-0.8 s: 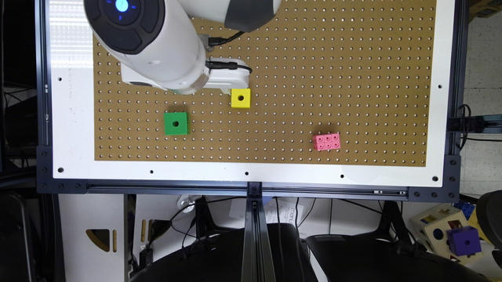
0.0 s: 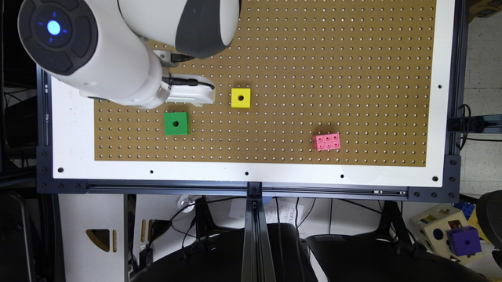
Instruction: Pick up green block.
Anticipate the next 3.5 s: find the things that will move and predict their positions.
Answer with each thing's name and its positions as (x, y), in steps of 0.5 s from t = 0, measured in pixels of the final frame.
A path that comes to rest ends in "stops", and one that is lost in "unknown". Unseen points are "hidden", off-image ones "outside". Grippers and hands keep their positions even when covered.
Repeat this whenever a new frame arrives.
green block: (177, 123) (177, 123) (177, 123) (177, 123) (177, 123) (175, 123) (172, 123) (165, 122)
gripper: (176, 100) (164, 105) (168, 112) (173, 118) (176, 126) (176, 126) (173, 126) (163, 125)

